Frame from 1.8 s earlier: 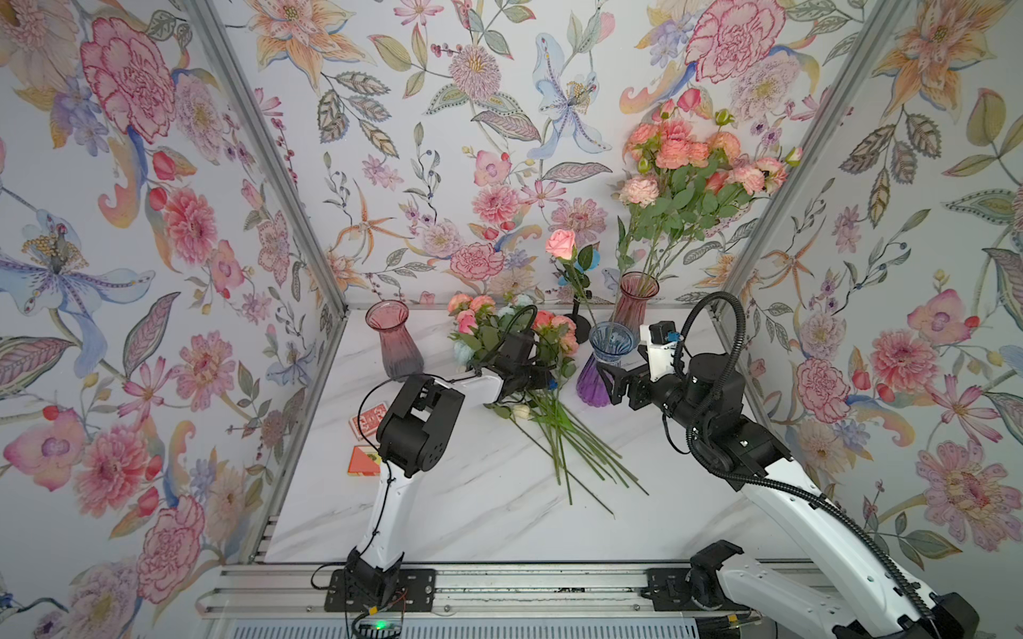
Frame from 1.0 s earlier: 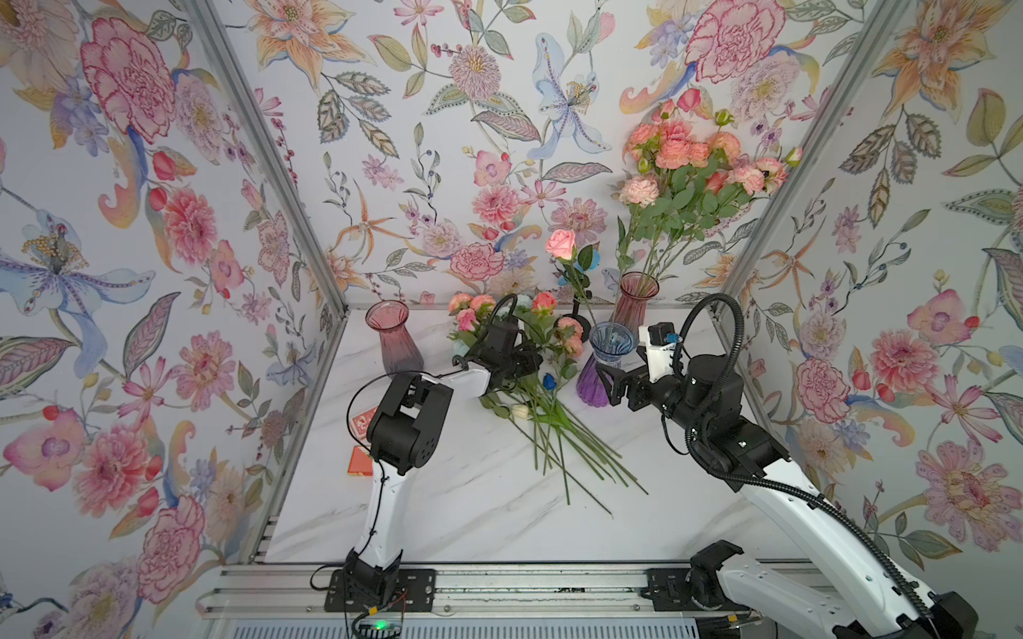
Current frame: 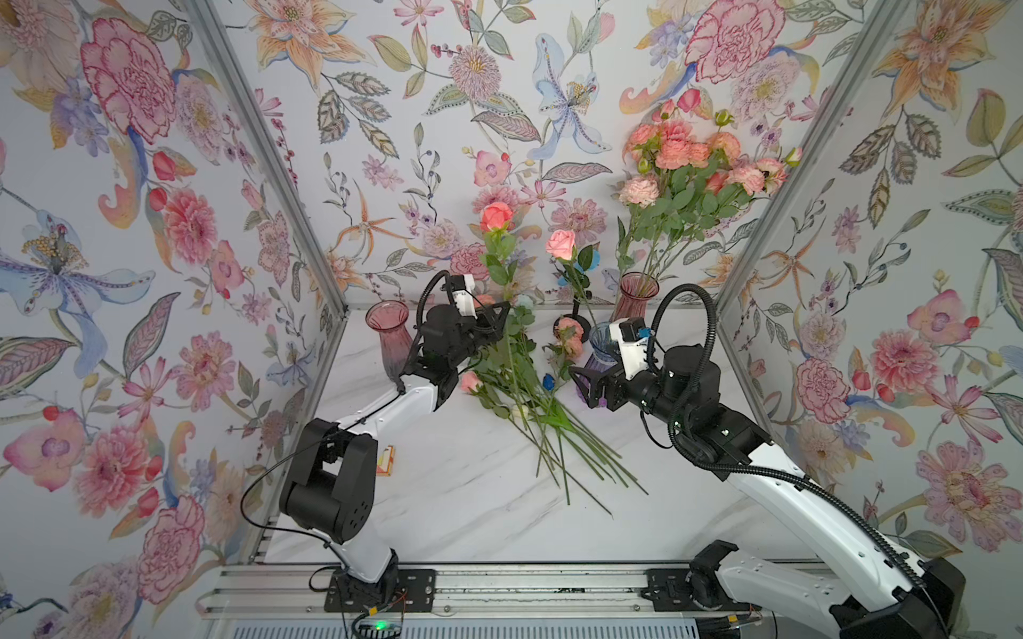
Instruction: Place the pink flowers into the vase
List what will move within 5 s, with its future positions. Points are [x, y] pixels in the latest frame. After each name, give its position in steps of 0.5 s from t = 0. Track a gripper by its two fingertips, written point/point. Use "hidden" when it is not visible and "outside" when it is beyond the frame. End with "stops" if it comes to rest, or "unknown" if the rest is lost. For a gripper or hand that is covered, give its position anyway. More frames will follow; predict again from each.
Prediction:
coral single rose: [507, 315] [493, 316] [491, 314] [490, 313] [489, 312] [496, 309] [505, 305] [538, 283] [636, 213] [680, 198] [644, 233]
robot's left gripper: [508, 304]/[509, 304] [493, 327]/[493, 328] [495, 333]/[496, 333] [497, 334]/[497, 334] [496, 333]/[497, 334] [496, 334]/[497, 334] [490, 333]/[503, 337] [486, 332]/[508, 339] stops
robot's right gripper: [570, 369]/[605, 349] [523, 382]/[556, 356] [497, 371]/[528, 348] [492, 363]/[514, 346] [489, 359]/[501, 350] [490, 358]/[492, 357] [502, 351]/[503, 350] [530, 327]/[532, 326] [615, 268]/[617, 268] [636, 263]/[637, 262] [615, 290]/[617, 289]

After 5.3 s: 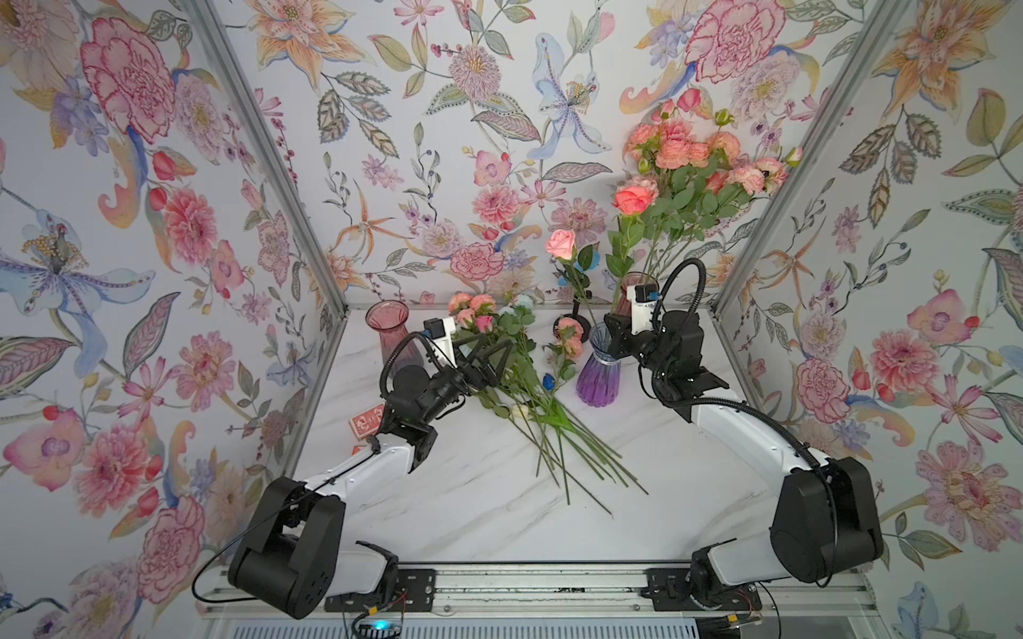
coral single rose: [623, 264] [611, 280] [591, 288] stops
robot's left gripper: [488, 337]/[511, 344] [487, 337]/[511, 344] [487, 337]/[511, 344] [487, 338]/[513, 341] [507, 359]/[537, 361] [537, 381]/[563, 388] [544, 386]/[562, 392] [550, 391]/[561, 394] [555, 391]/[558, 392] [558, 391]/[559, 392] [552, 363]/[554, 363]
robot's right gripper: [605, 317]/[606, 317] [601, 325]/[603, 324] [602, 327]/[609, 326] [596, 329]/[617, 325] [602, 333]/[641, 328] [620, 338]/[662, 332] [605, 358]/[645, 346] stops

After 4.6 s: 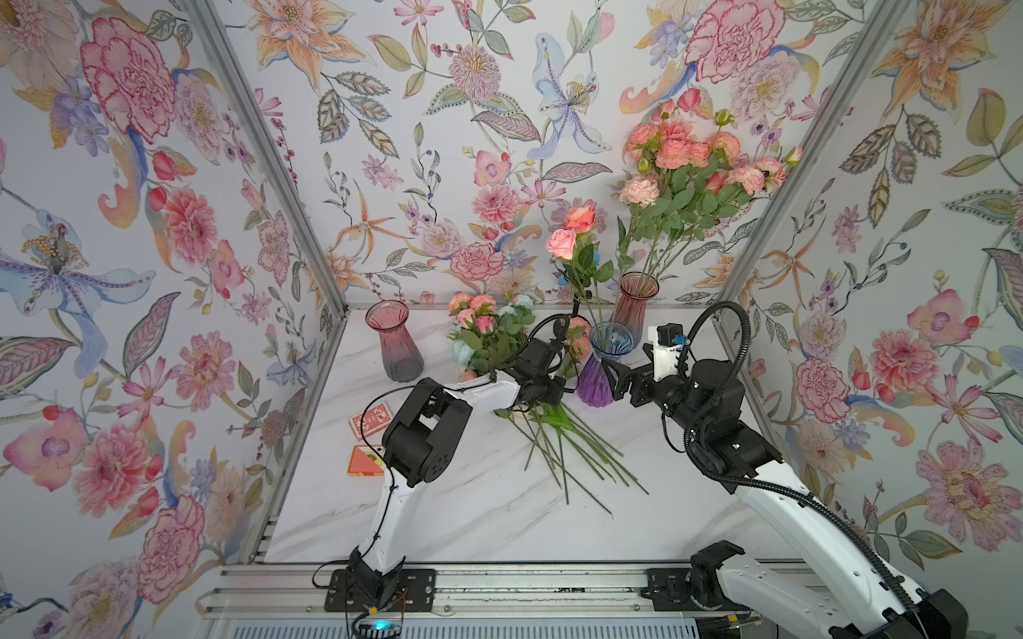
peach-pink multi-bloom flower stem: [556, 380] [535, 370] [515, 359] [515, 346] [512, 344] [508, 341] [508, 340] [510, 340] [506, 341] [497, 337] [526, 310]
robot's left gripper: [559, 389]/[560, 390] [548, 359]/[549, 359] [526, 356]/[527, 355] [519, 343]/[521, 342] [507, 372]/[508, 372] [510, 371]/[511, 371] [512, 371]/[514, 371] [513, 370]/[514, 371] [513, 371]/[514, 372] [506, 369]/[522, 374] [496, 366]/[534, 379]
robot's right gripper: [603, 360]/[642, 347] [603, 360]/[642, 347] [599, 363]/[637, 349] [574, 372]/[610, 354] [525, 371]/[558, 348] [512, 354]/[543, 336] [503, 351]/[528, 337] [501, 350]/[521, 340] [499, 349]/[506, 345] [505, 344]/[507, 343] [513, 327]/[515, 326]

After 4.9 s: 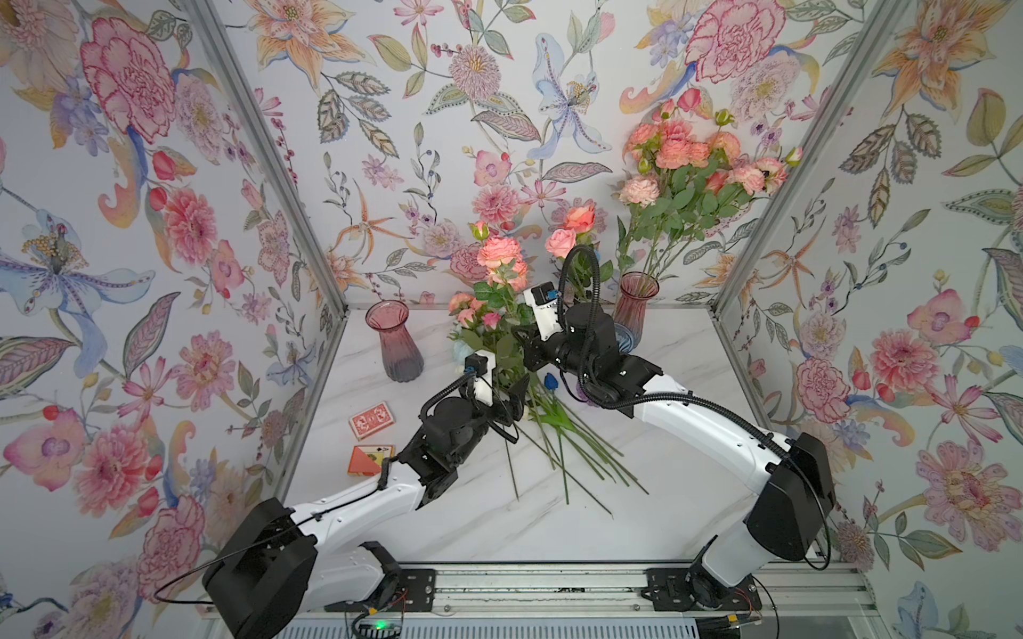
peach-pink multi-bloom flower stem: [505, 324] [584, 272] [663, 220] [668, 216] [633, 265] [613, 290] stops
robot's left gripper: [500, 367]/[529, 377] [497, 367]/[535, 380] [498, 367]/[536, 380] [498, 366]/[536, 379] [498, 366]/[536, 380] [498, 366]/[537, 380] [498, 366]/[537, 380] [499, 366]/[537, 380] [500, 368]/[539, 382] [493, 366]/[532, 375] [481, 386]/[519, 384]
robot's right gripper: [512, 329]/[514, 328] [545, 302]/[547, 301] [645, 252]/[648, 251] [650, 241]/[652, 241] [617, 291]/[619, 291] [603, 308]/[604, 308] [598, 315]/[606, 314] [594, 319]/[614, 316] [594, 318]/[631, 313] [609, 330]/[647, 323] [602, 347]/[639, 339]

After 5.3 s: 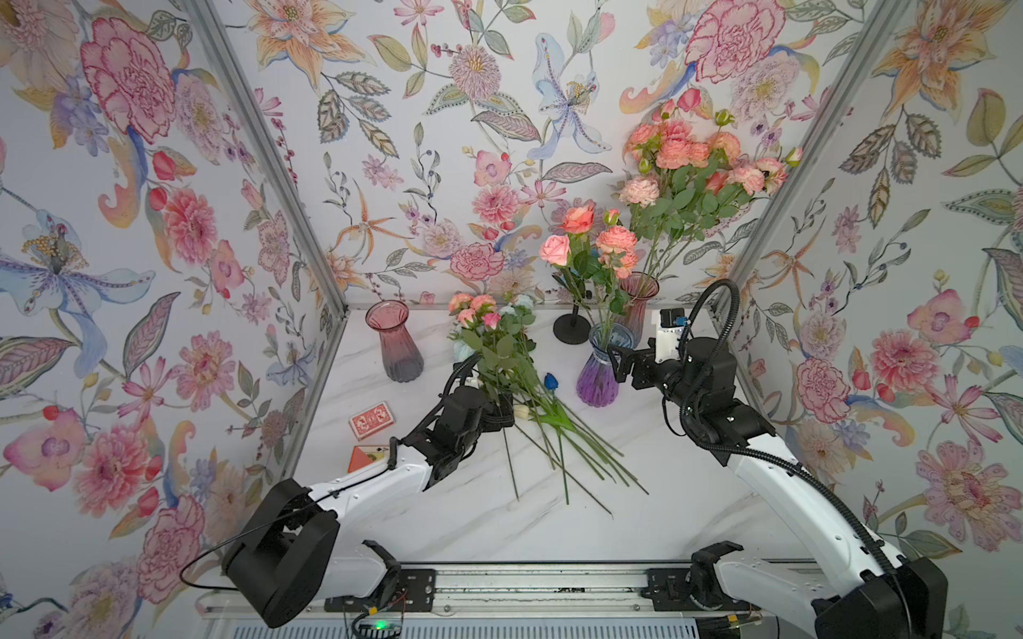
hot pink rose: [502, 399] [502, 399] [502, 399] [502, 399] [502, 397] [498, 361] [495, 329] [491, 313] [488, 297] [484, 294] [481, 288]
robot's left gripper: [475, 401]/[511, 396] [474, 413]/[509, 407] [485, 426]/[511, 421] [497, 431]/[515, 428] [511, 427]/[514, 427] [513, 420]/[513, 420] [490, 377]/[491, 377] [475, 361]/[475, 362] [473, 365]/[473, 365] [473, 365]/[473, 366] [446, 360]/[489, 370]
robot's right gripper: [609, 347]/[648, 341] [618, 353]/[657, 351] [594, 364]/[631, 356] [593, 365]/[629, 356] [593, 365]/[629, 357] [579, 371]/[614, 361] [531, 356]/[564, 341] [482, 309]/[515, 295] [472, 293]/[496, 286] [474, 286]/[477, 285] [473, 282]/[475, 281]

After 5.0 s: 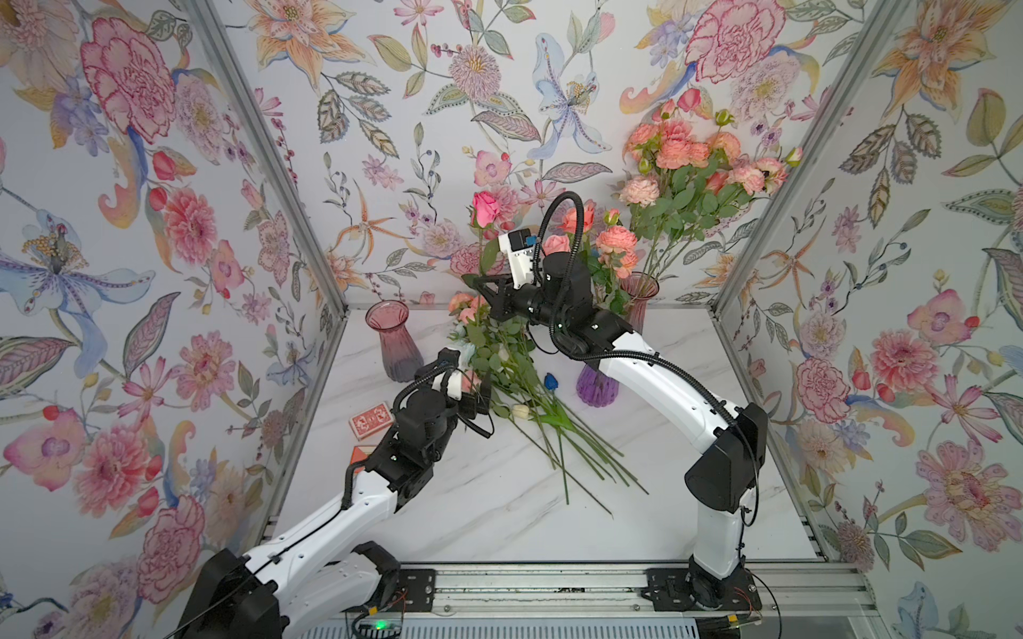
hot pink rose: [481, 288] [469, 248] [447, 228] [432, 239] [427, 263] [423, 281] [421, 288] stops
robot's left gripper: [446, 360]/[489, 370] [382, 324]/[428, 317] [361, 322]/[403, 310] [359, 333]/[399, 319] [360, 337]/[399, 323] [363, 335]/[401, 322] [362, 334]/[400, 321] [363, 334]/[401, 321] [363, 335]/[401, 323] [380, 343]/[417, 331] [405, 332]/[444, 328]
robot's right gripper: [473, 281]/[475, 281] [467, 247]/[468, 246] [425, 233]/[426, 232] [427, 224]/[429, 223] [416, 268]/[417, 268] [414, 276]/[418, 275] [411, 285]/[421, 280] [412, 295]/[434, 285] [432, 307]/[466, 290] [478, 382]/[513, 361] [502, 433]/[533, 410]

